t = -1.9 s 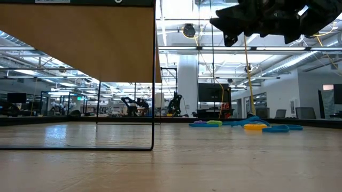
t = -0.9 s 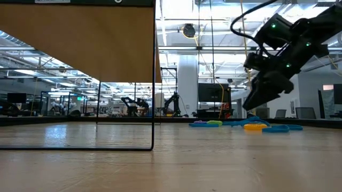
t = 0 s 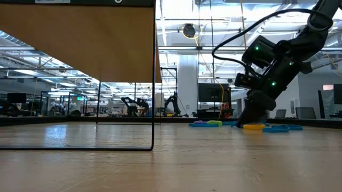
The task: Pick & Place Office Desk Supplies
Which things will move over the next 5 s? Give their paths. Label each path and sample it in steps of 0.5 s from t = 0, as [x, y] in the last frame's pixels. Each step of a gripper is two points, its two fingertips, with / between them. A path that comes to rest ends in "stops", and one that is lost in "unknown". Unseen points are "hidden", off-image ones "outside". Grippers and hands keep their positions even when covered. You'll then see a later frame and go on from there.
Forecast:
blue elastic band: [246, 123] [246, 123] [234, 114] [218, 78] [216, 27] [222, 15] [228, 3] [227, 1] [224, 1] [219, 2] hidden
robot's left gripper: [119, 22]/[125, 12] [119, 22]/[125, 12] [119, 21]/[125, 11] [122, 12]/outside outside outside outside outside outside outside outside
robot's right gripper: [239, 126]/[239, 125] [238, 125]/[238, 124] [226, 113]/[226, 113] [207, 67]/[207, 67] [214, 10]/[214, 11] outside outside outside outside outside [221, 2]/[209, 19]

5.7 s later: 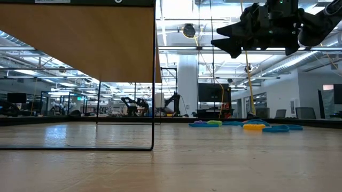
robot's left gripper: [133, 6]/[133, 6] [129, 15]/[130, 12] [129, 15]/[130, 12] [129, 14]/[130, 12] [130, 14]/[130, 11] [130, 12]/[131, 10] [131, 10]/[132, 8] [131, 10]/[132, 8] [130, 12]/[133, 3] [128, 20]/outside [136, 6]/outside

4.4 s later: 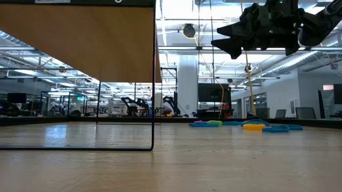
blue elastic band: [287, 127] [287, 127] [287, 127] [287, 127] [284, 126] [277, 123] [272, 122] [275, 124] [278, 126] stops
blue elastic band: [255, 123] [255, 123] [255, 123] [255, 123] [257, 122] [260, 118] [261, 116] [258, 119] [255, 122] stops
robot's left gripper: [130, 15]/outside [135, 10]/outside [135, 7]/outside [135, 7]/outside [135, 8]/outside [135, 10]/outside [135, 10]/outside [135, 10]/outside [136, 13]/outside stops
robot's right gripper: [218, 31]/[212, 42] [217, 27]/[212, 42] [216, 68]/[217, 74] [257, 99]/[256, 100] [268, 123]/[263, 119] [266, 125]/[265, 124] [242, 98]/[242, 98] [234, 83]/[234, 83] [258, 115]/[258, 115] [275, 124]/[272, 125] [291, 129]/[285, 131]

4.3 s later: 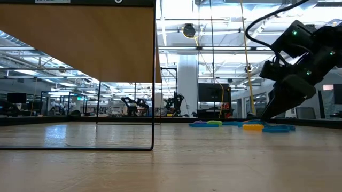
blue elastic band: [280, 127] [280, 127] [280, 127] [280, 127] [280, 127] [280, 127] [258, 109] [228, 37] [213, 11] [209, 9] [206, 7]
blue elastic band: [253, 124] [253, 124] [253, 124] [253, 124] [252, 124] [252, 124] [247, 117] [252, 124] stops
robot's left gripper: [136, 13]/outside [136, 14]/outside [136, 14]/outside [135, 14]/outside [135, 14]/outside [135, 14]/outside [136, 10]/outside [165, 7]/outside [202, 6]/outside [208, 7]/outside [210, 3]/[211, 2]
robot's right gripper: [262, 117]/[260, 118] [286, 129]/[282, 130] [293, 129]/[287, 131] [279, 124]/[275, 123] [271, 127]/[269, 127] [272, 132]/[272, 132] [248, 98]/[248, 98] [227, 25]/[227, 25] outside [204, 0]/[204, 0] outside

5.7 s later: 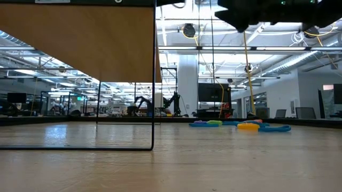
blue elastic band: [231, 123] [231, 123] [231, 123] [231, 123] [231, 123] [231, 123] [230, 123] [230, 122] [222, 109] [198, 65] [179, 23]
robot's left gripper: outside [134, 11]/[134, 11] [130, 19]/[133, 7] outside outside stops
robot's right gripper: [218, 3]/[215, 14] [225, 14]/[224, 21] [225, 14]/[224, 22] [228, 61]/[233, 62] [226, 101]/[234, 102] [222, 119]/[231, 119] [228, 125]/[235, 126] [233, 126]/[233, 126] [218, 105]/[218, 105] [190, 60]/[190, 60] [173, 5]/[173, 5]

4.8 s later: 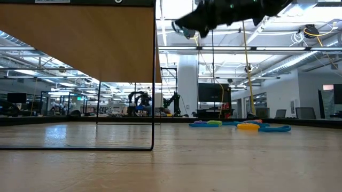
blue elastic band: [181, 30] [176, 12] [180, 10] [185, 7] [188, 3] [188, 5] [191, 5] hidden hidden hidden hidden
robot's left gripper: outside outside outside outside [159, 12]/outside [187, 2]/outside outside outside outside [131, 14]/[134, 7] [119, 9]/outside
robot's right gripper: [177, 22]/[177, 22] [171, 8]/[171, 8] [173, 6]/[173, 6] outside outside outside outside outside outside outside [229, 34]/[226, 40]

